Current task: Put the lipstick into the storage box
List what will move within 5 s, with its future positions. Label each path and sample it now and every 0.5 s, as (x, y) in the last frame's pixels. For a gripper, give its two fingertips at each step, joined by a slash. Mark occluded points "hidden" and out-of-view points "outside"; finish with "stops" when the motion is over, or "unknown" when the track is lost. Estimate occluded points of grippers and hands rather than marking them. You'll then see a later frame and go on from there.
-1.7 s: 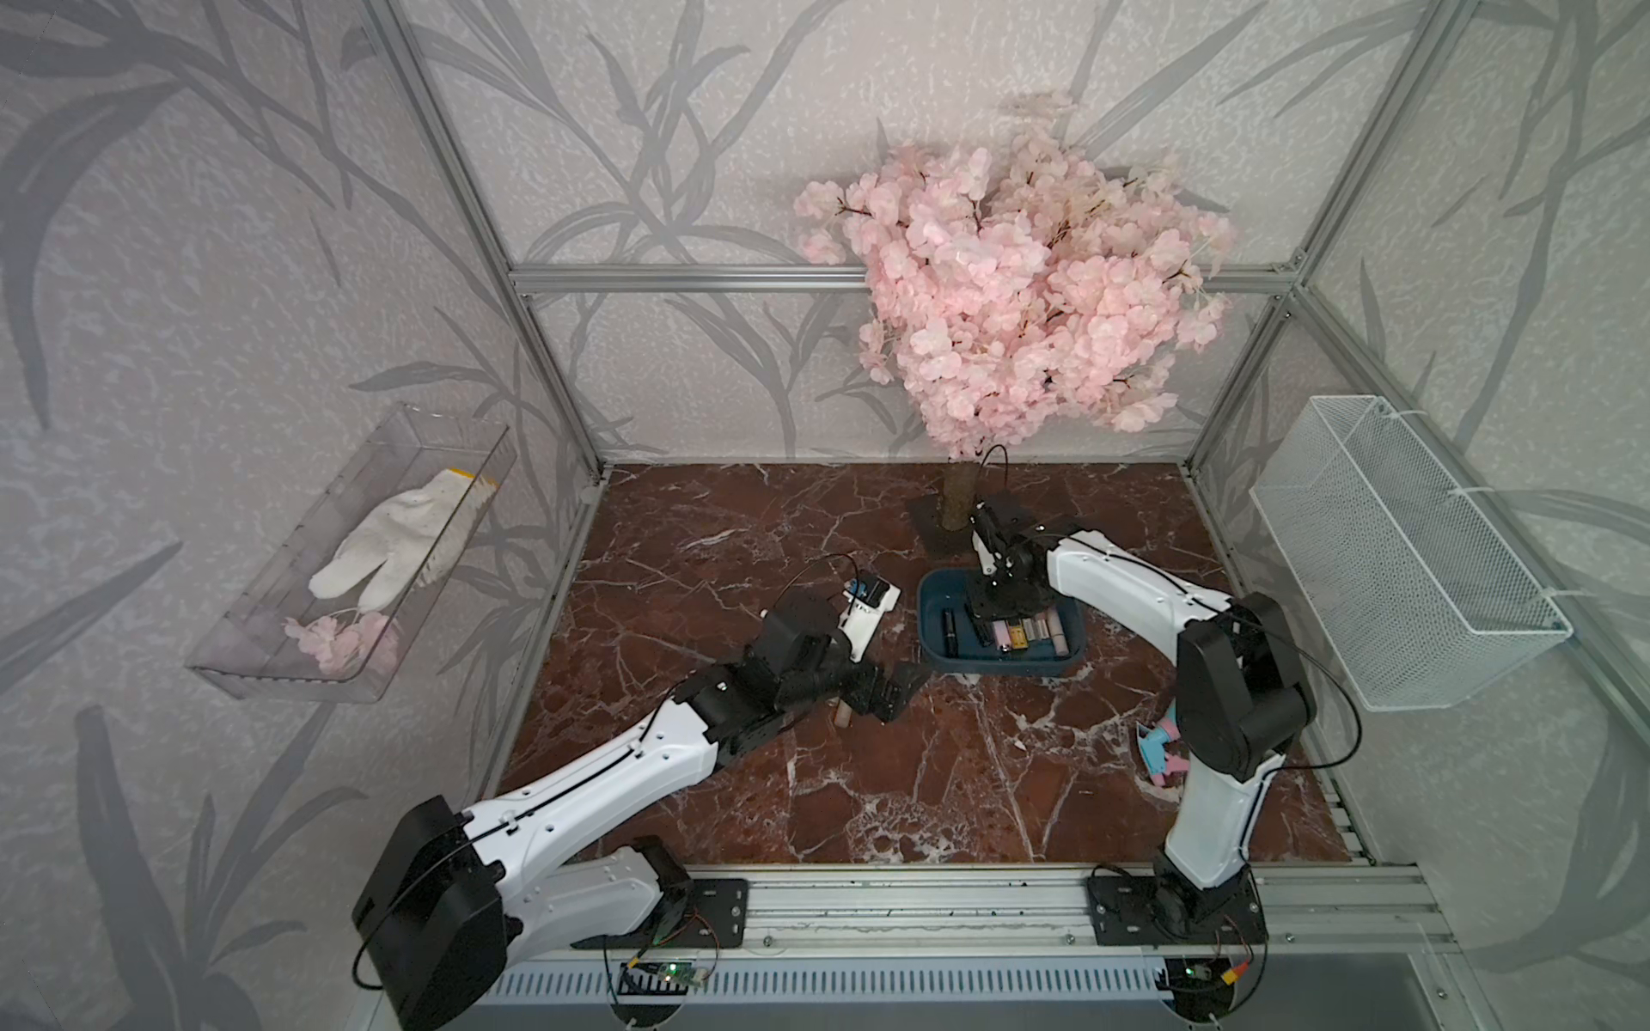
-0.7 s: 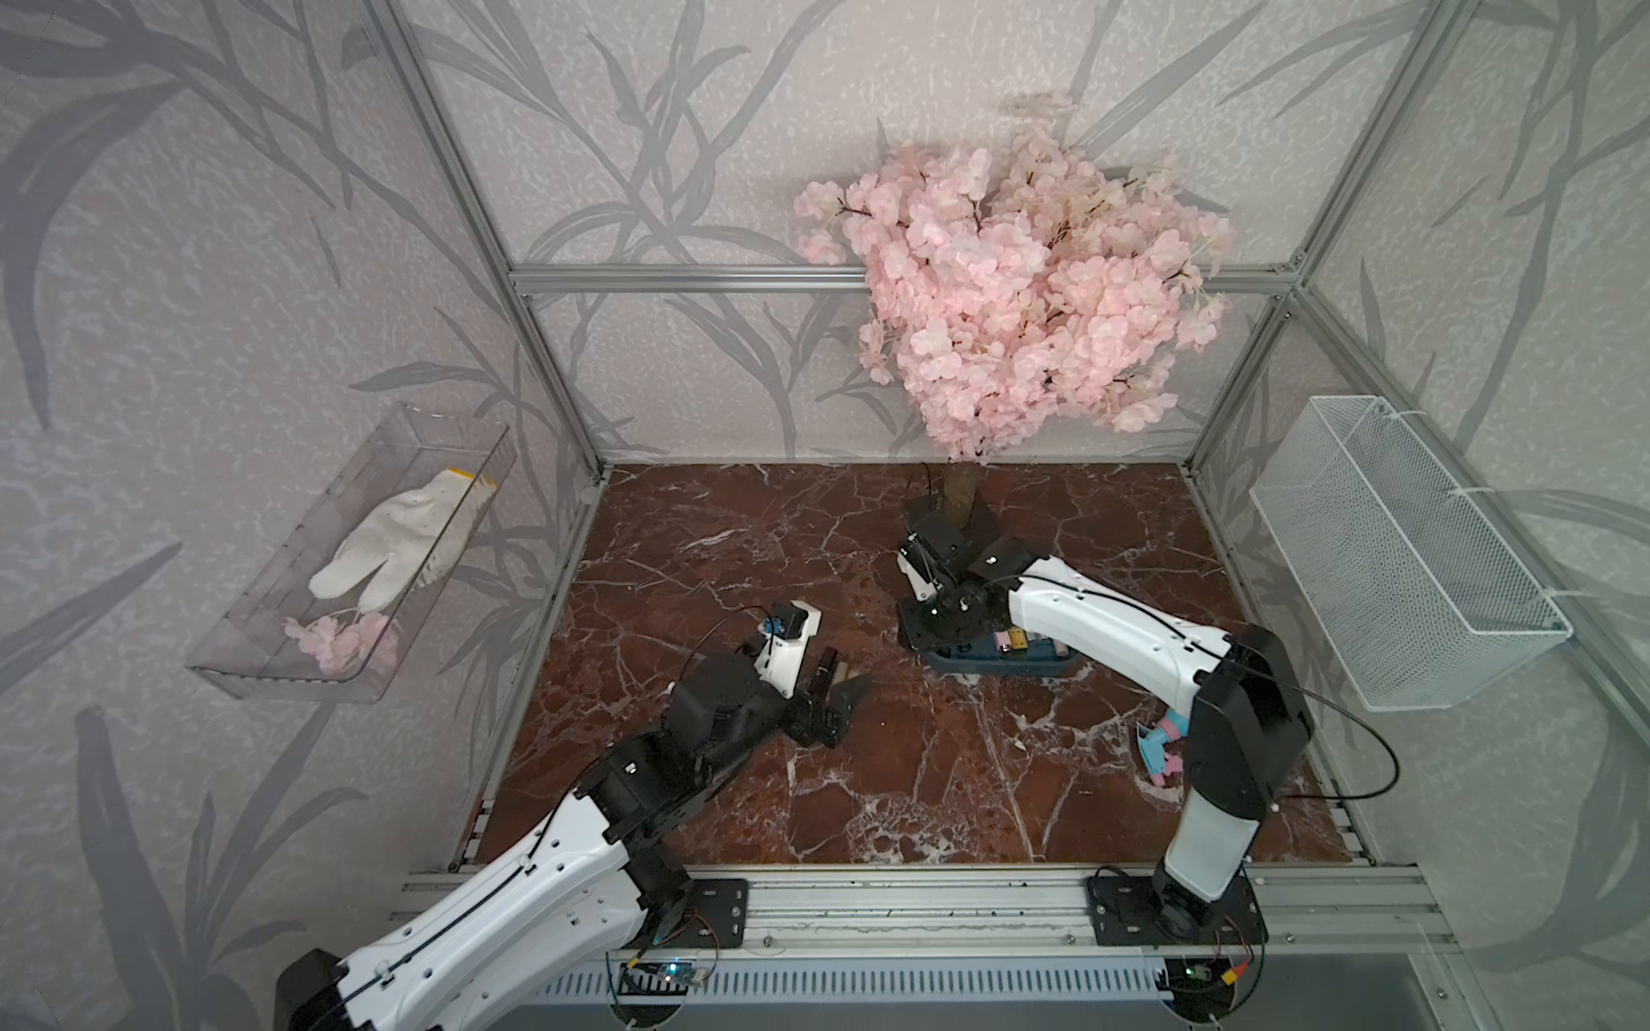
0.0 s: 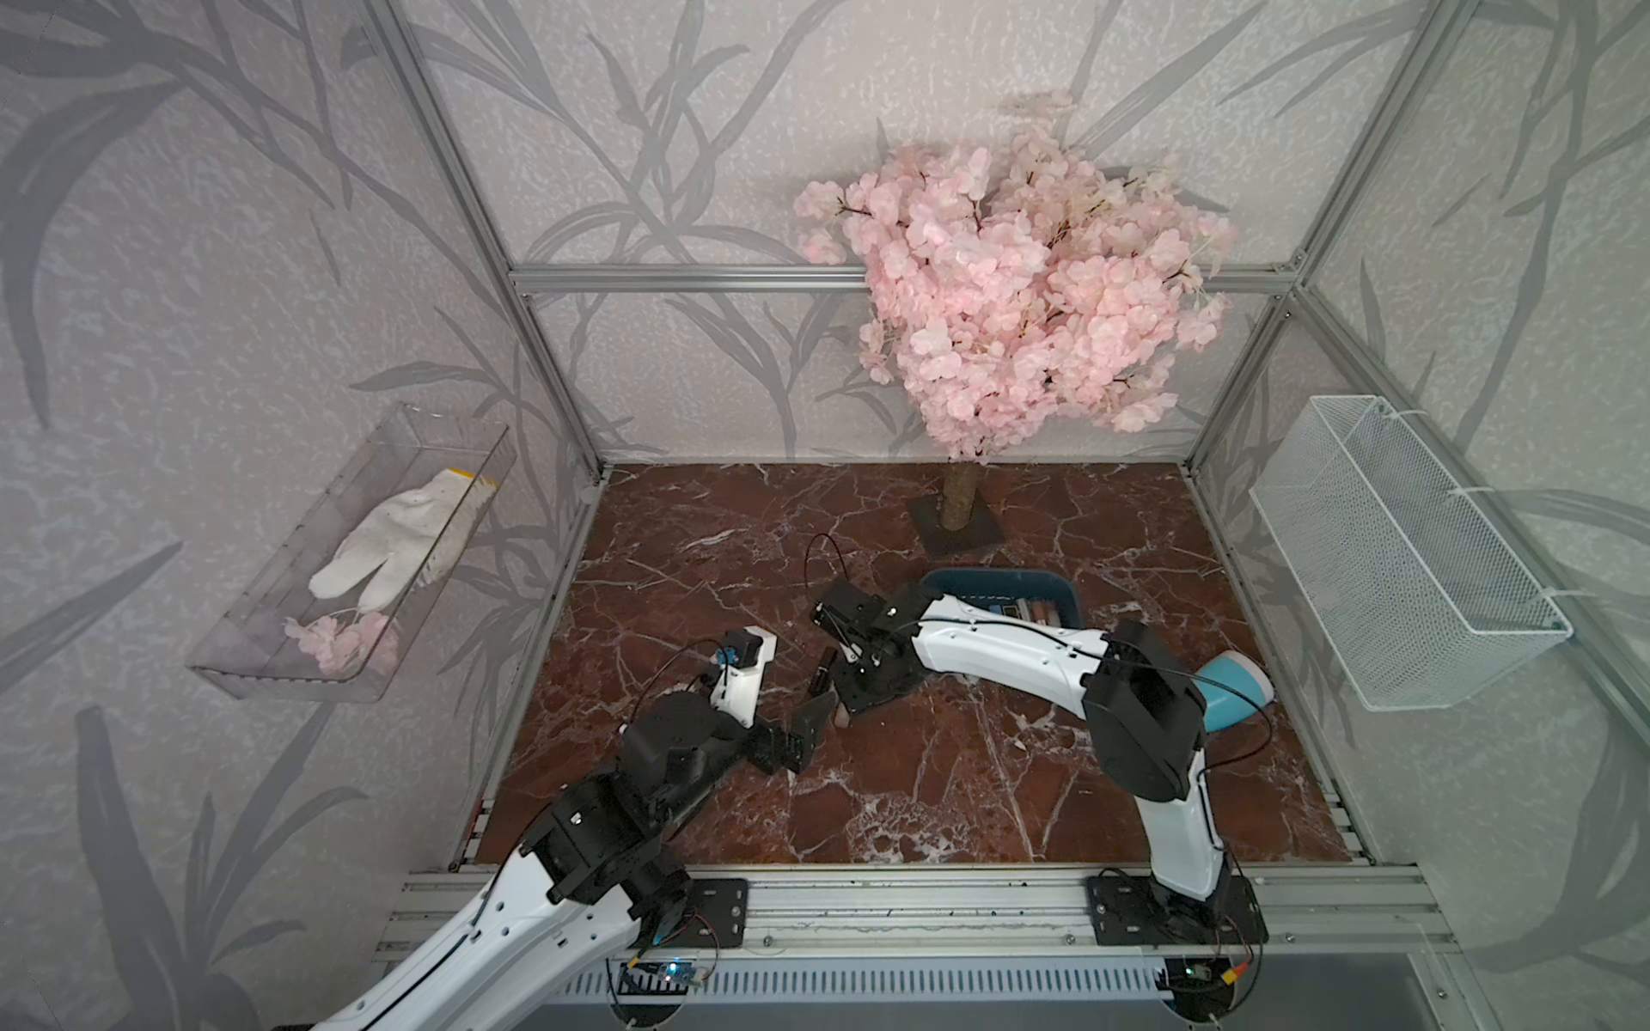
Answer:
beige lipstick tube: (846, 709) (846, 709) (846, 709) (863, 702) (882, 693) (884, 667) (940, 621) (974, 615) (987, 622) stops
robot's left gripper: (772, 664)/(833, 697) (770, 668)/(830, 701) (769, 667)/(830, 701) (773, 664)/(833, 697) (779, 662)/(840, 695) (788, 654)/(847, 688) (835, 632)/(890, 673) (885, 618)/(934, 662) stops
robot's right gripper: (846, 707)/(872, 697) (832, 717)/(859, 706) (833, 720)/(860, 708) (853, 709)/(879, 699) (872, 694)/(884, 689) (872, 670)/(883, 666) (920, 604)/(932, 603) (975, 606)/(987, 606) (979, 622)/(991, 621) stops

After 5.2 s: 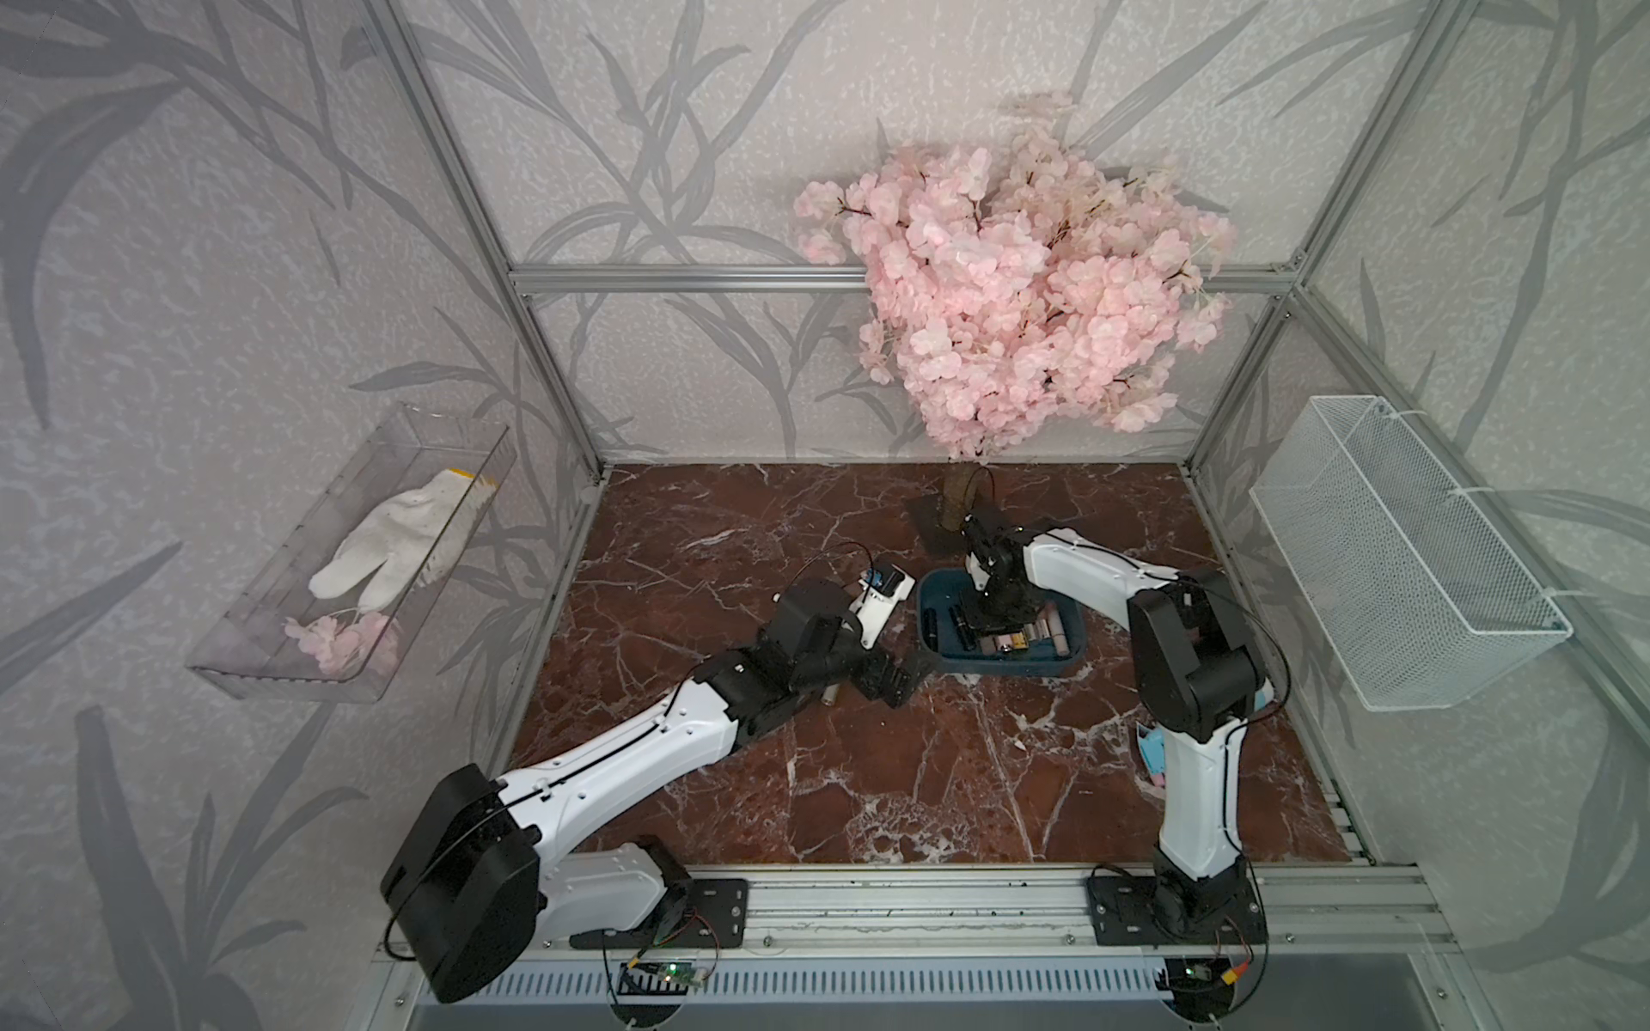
robot's left gripper: (889, 616)/(937, 657) (881, 616)/(930, 658) (856, 614)/(909, 653) (799, 632)/(859, 665) (776, 651)/(836, 680) (768, 653)/(829, 681) (763, 657)/(825, 685) stops
robot's right gripper: (975, 634)/(988, 633) (973, 634)/(990, 633) (969, 612)/(989, 610) (923, 624)/(945, 619) (875, 651)/(898, 645) (851, 673)/(874, 667) (842, 686)/(867, 681) (833, 686)/(858, 681) (824, 680)/(849, 676) stops

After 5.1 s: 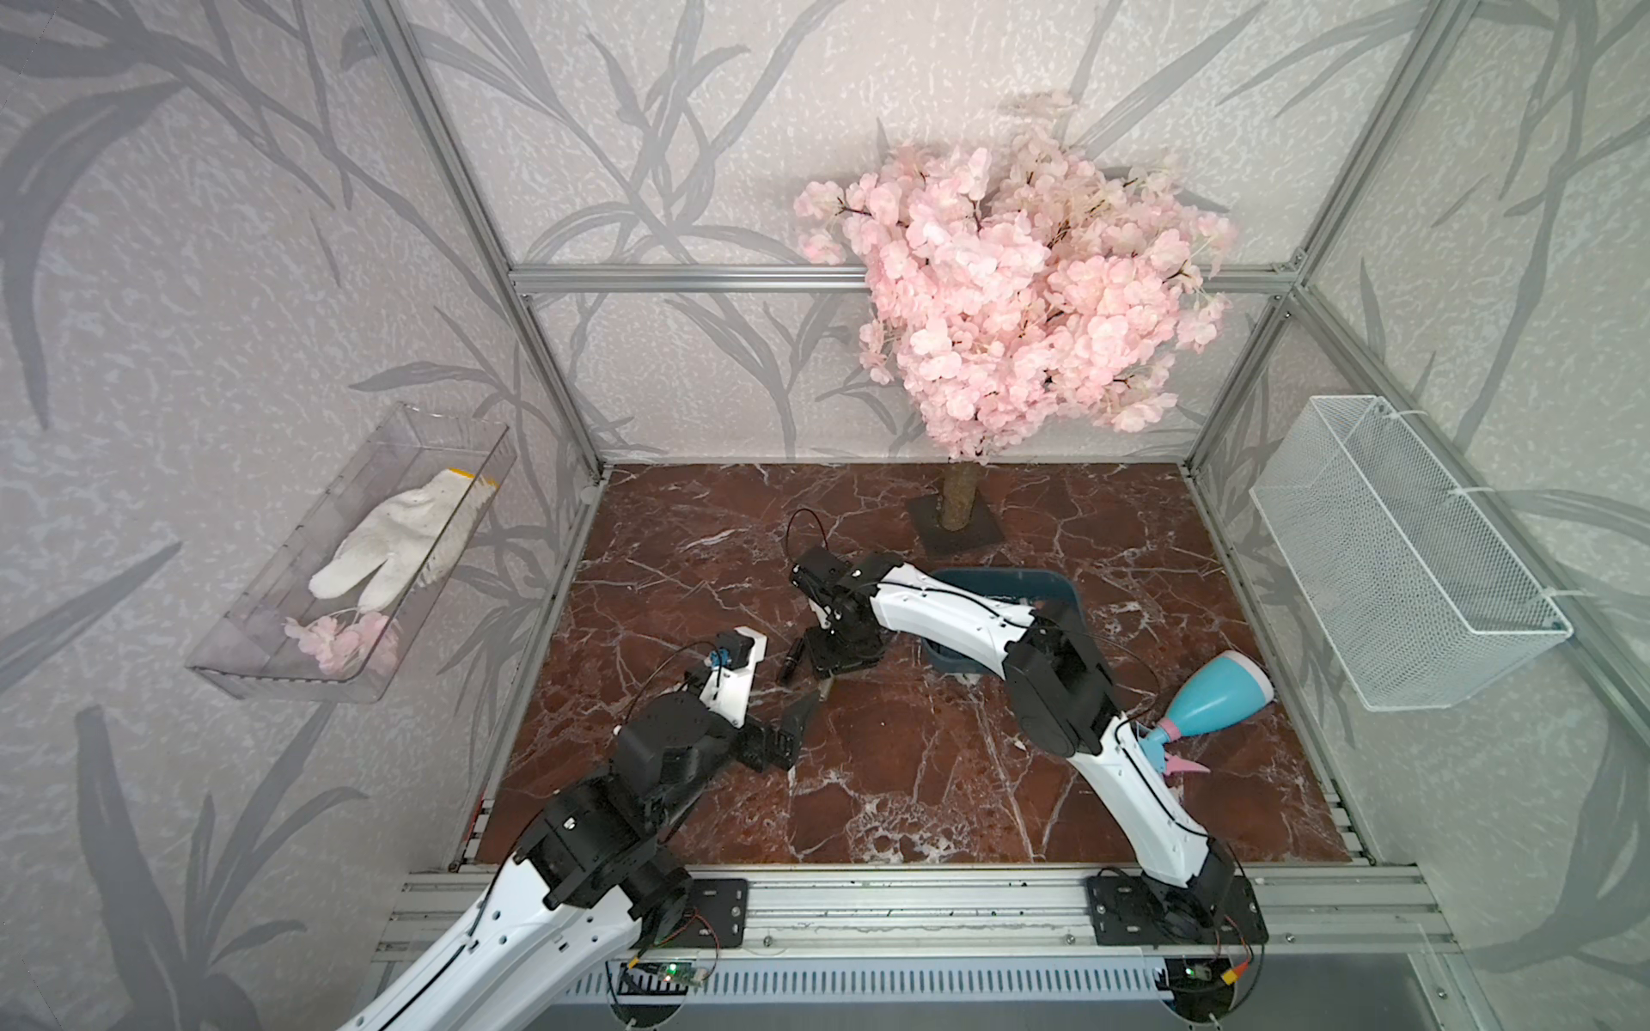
gold lipstick tube: (830, 686) (828, 683) (846, 652) (942, 611) (955, 618) (948, 627) stops
robot's left gripper: (753, 661)/(816, 693) (750, 660)/(813, 691) (765, 654)/(828, 685) (821, 636)/(877, 669) (839, 632)/(893, 662) (832, 629)/(887, 657) (826, 628)/(883, 652) (774, 621)/(837, 630) (695, 643)/(762, 629) (696, 658)/(760, 648) (705, 649)/(762, 644)
robot's right gripper: (816, 677)/(843, 671) (817, 679)/(835, 674) (832, 651)/(846, 648) (938, 592)/(952, 591) (943, 610)/(956, 609) (937, 622)/(952, 620) (936, 620)/(957, 617) (931, 609)/(953, 607) (932, 612)/(956, 610) (955, 609)/(980, 608) (967, 599)/(992, 597)

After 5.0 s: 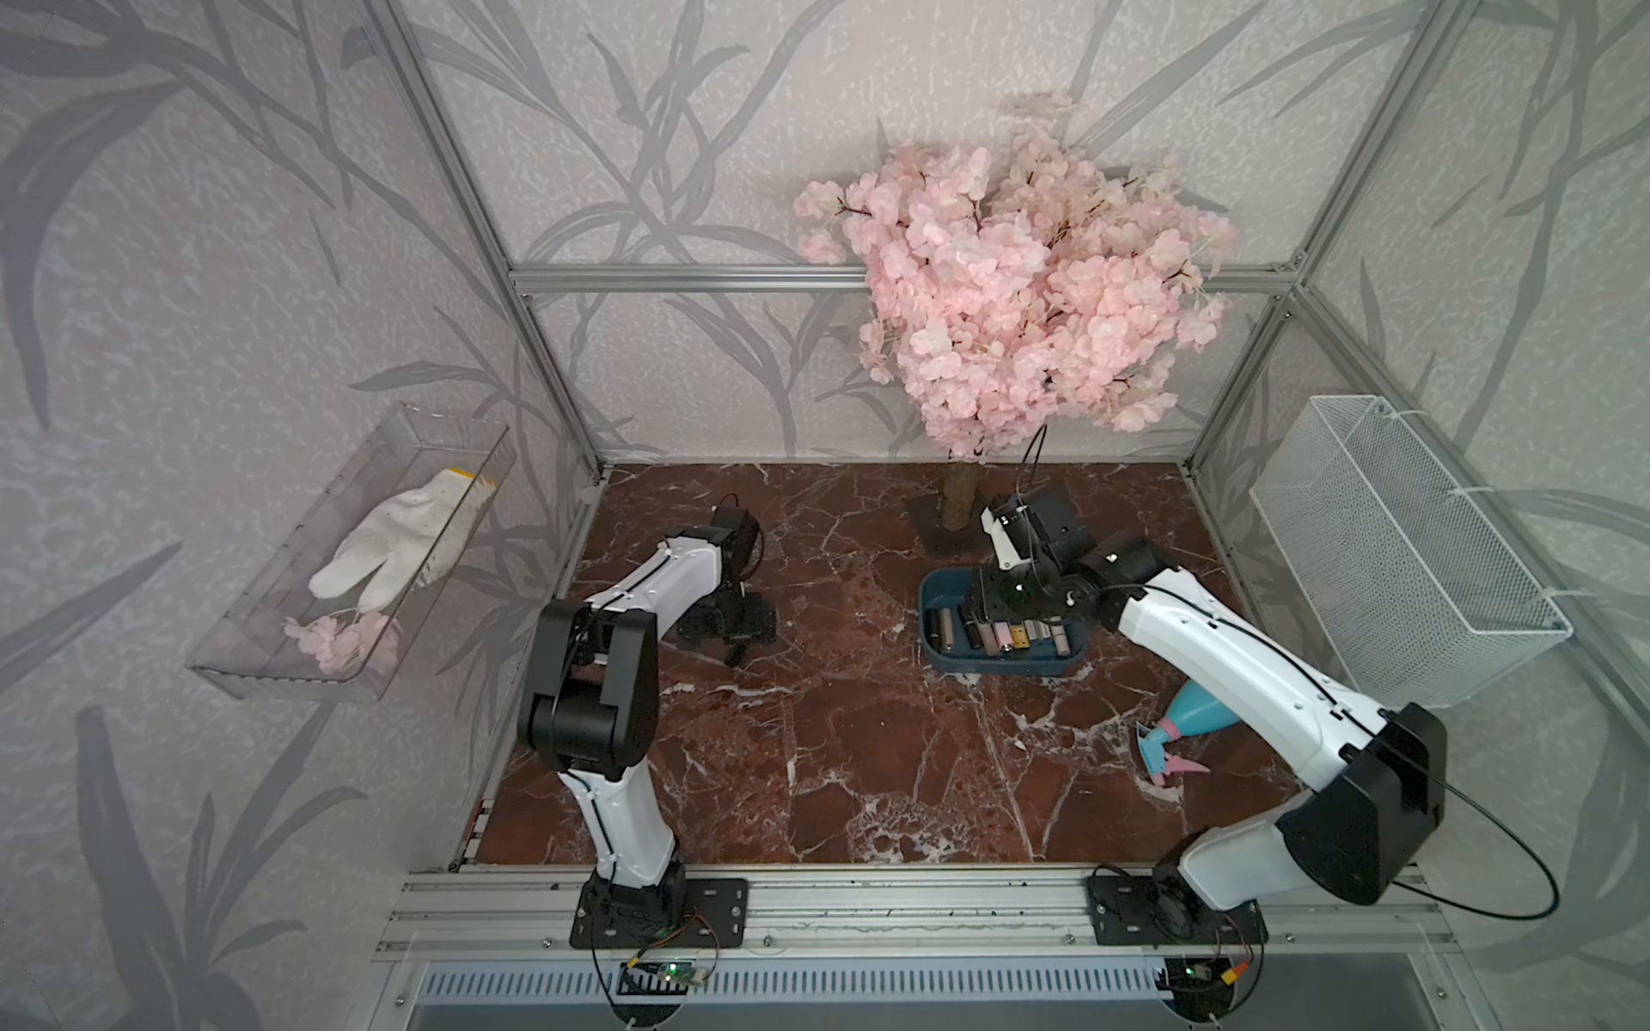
black lipstick tube: (740, 650) (739, 649) (738, 648) (754, 645) (796, 641) (838, 637) (904, 616) (943, 616) (960, 627) stops
robot's left gripper: (705, 649)/(762, 644) (717, 648)/(761, 644) (732, 647)/(749, 646) (736, 649)/(747, 648) (749, 634)/(760, 630) (837, 632)/(847, 627) (932, 604)/(942, 599) (971, 607)/(981, 603) (965, 624)/(975, 620) stops
robot's right gripper: (967, 599)/(992, 597) (966, 599)/(992, 598) (964, 600)/(990, 599) (963, 601)/(989, 600) (971, 606)/(997, 605) (1035, 615)/(1061, 619) (1053, 614)/(1080, 618) (1062, 618)/(1089, 622) stops

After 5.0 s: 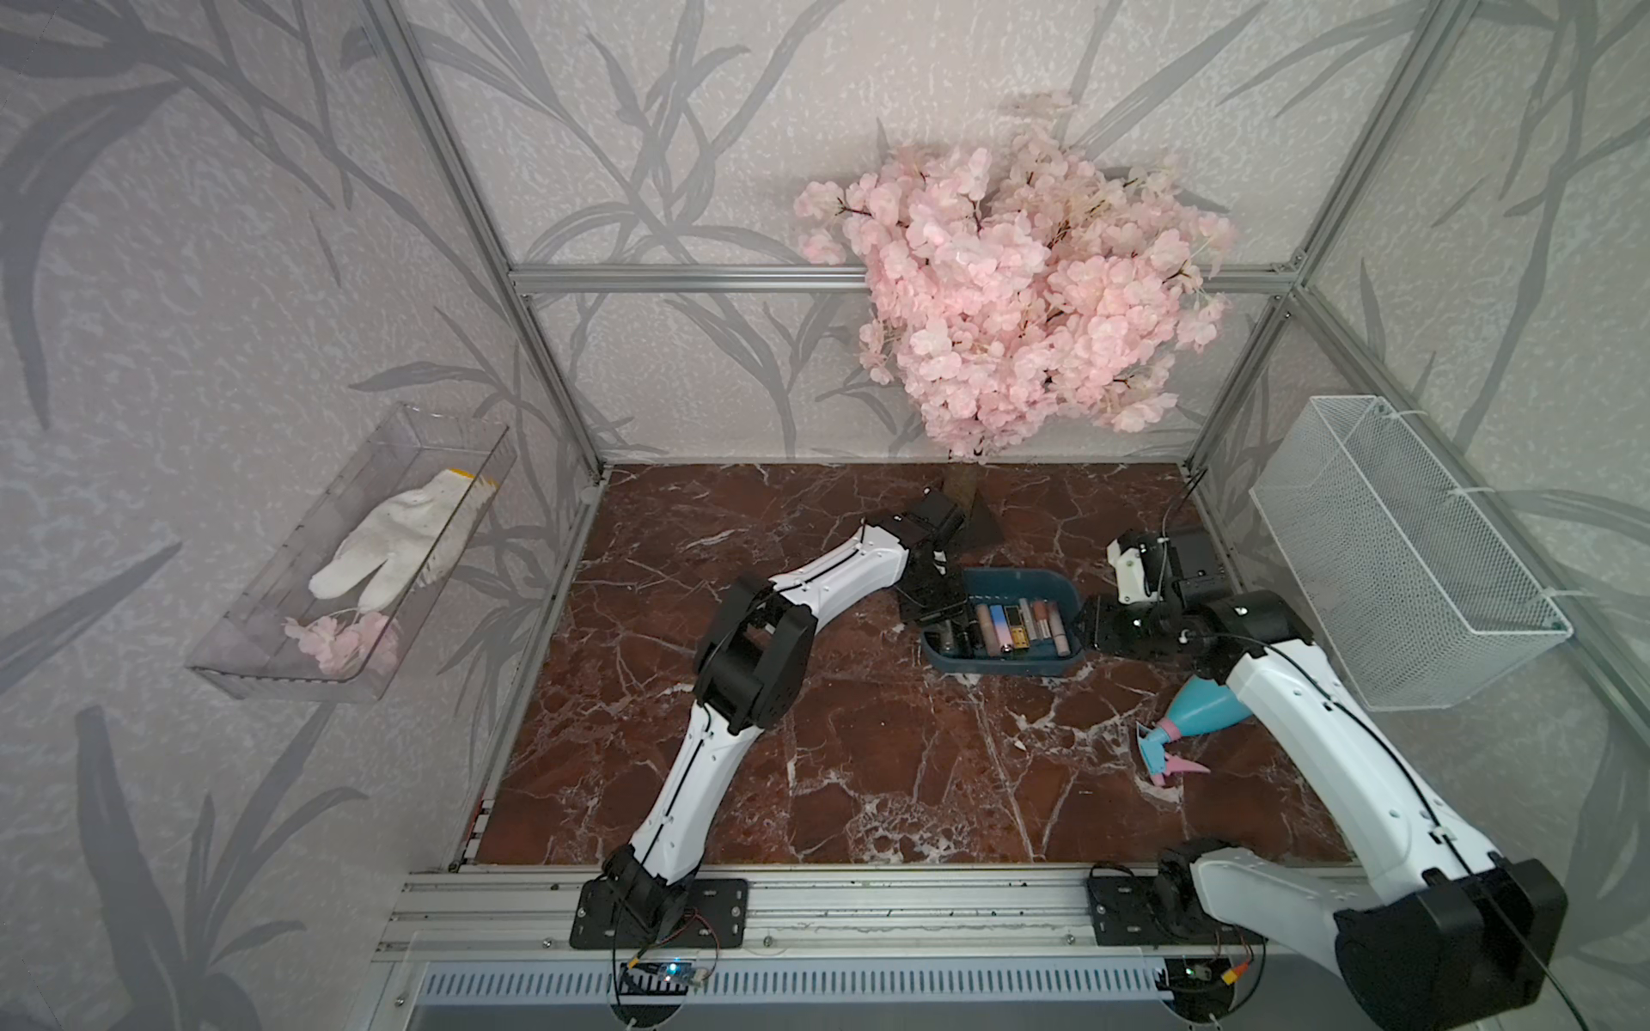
robot's left gripper: (952, 627)/(969, 622) (954, 622)/(971, 617) (967, 589)/(985, 584) (940, 596)/(962, 592) (850, 606)/(909, 615) (781, 625)/(846, 630) (687, 657)/(757, 644) (645, 674)/(718, 655) (646, 664)/(716, 646) (617, 639)/(684, 617) (619, 627)/(683, 606)
robot's right gripper: (1072, 625)/(1099, 630) (1072, 624)/(1099, 629) (1063, 618)/(1089, 624) (1050, 604)/(1073, 610) (1036, 600)/(1084, 602) (1050, 627)/(1104, 608) (1064, 640)/(1126, 626) (1065, 619)/(1123, 613) (1066, 590)/(1123, 586) (1062, 599)/(1119, 593) (1057, 605)/(1113, 596)

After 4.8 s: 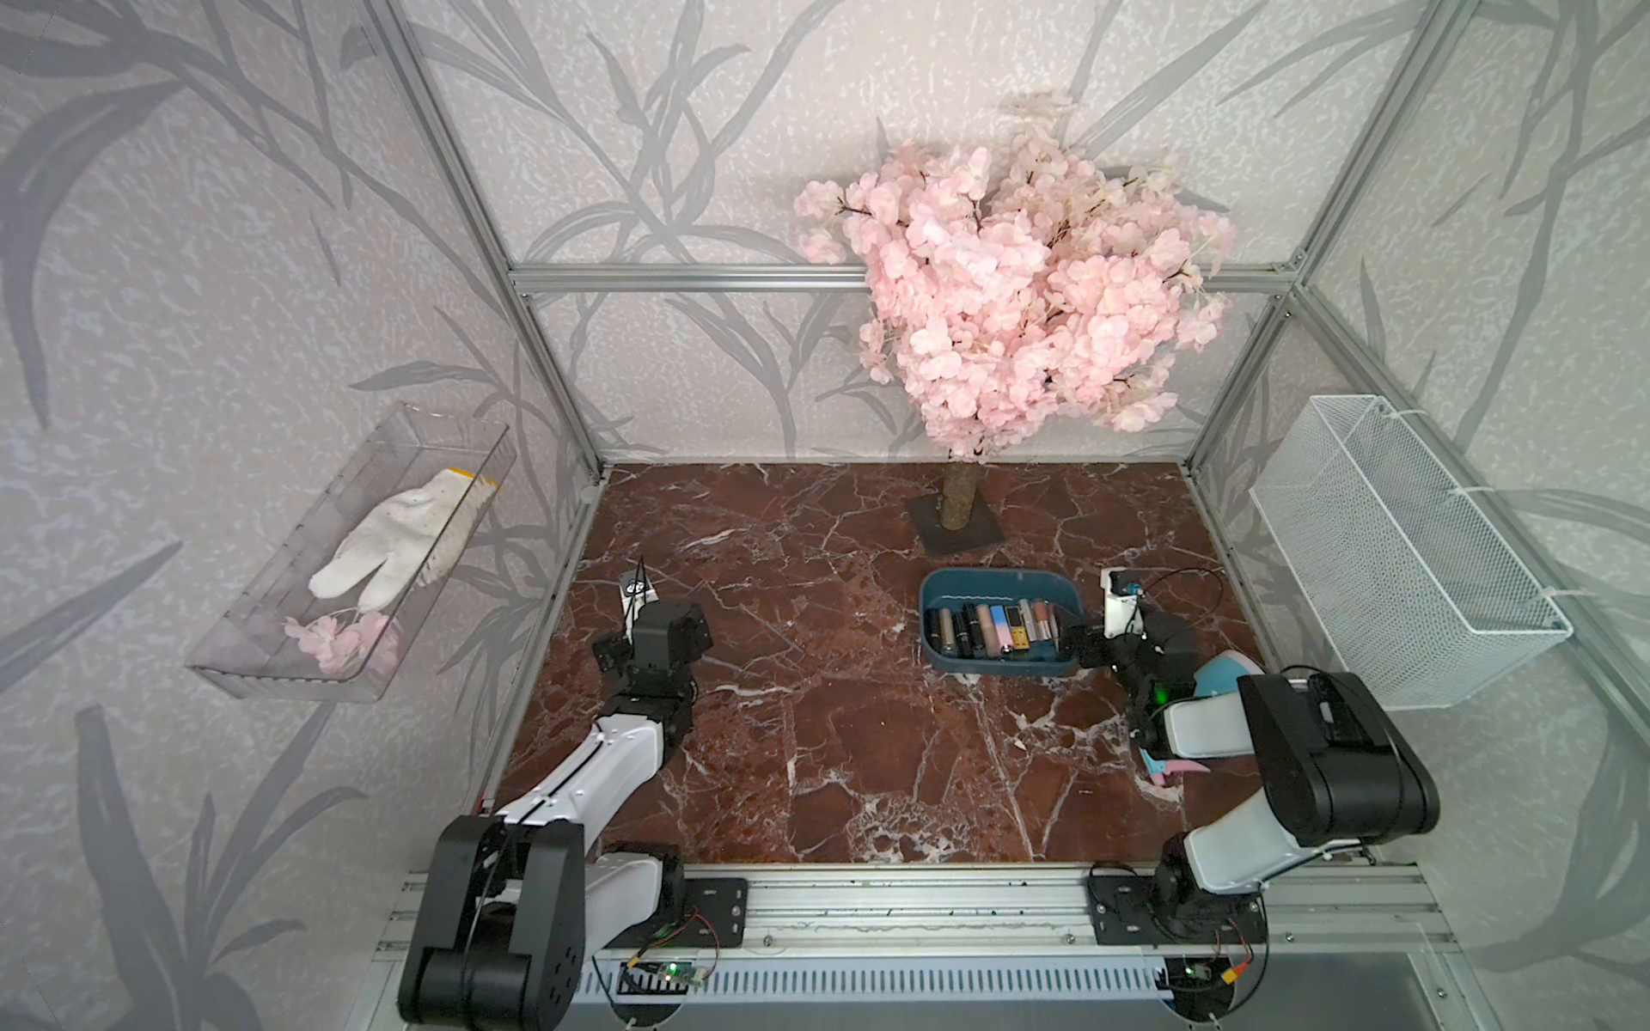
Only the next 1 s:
robot's left gripper: (612, 632)/(677, 609) (637, 612)/(699, 598) (641, 606)/(703, 594)

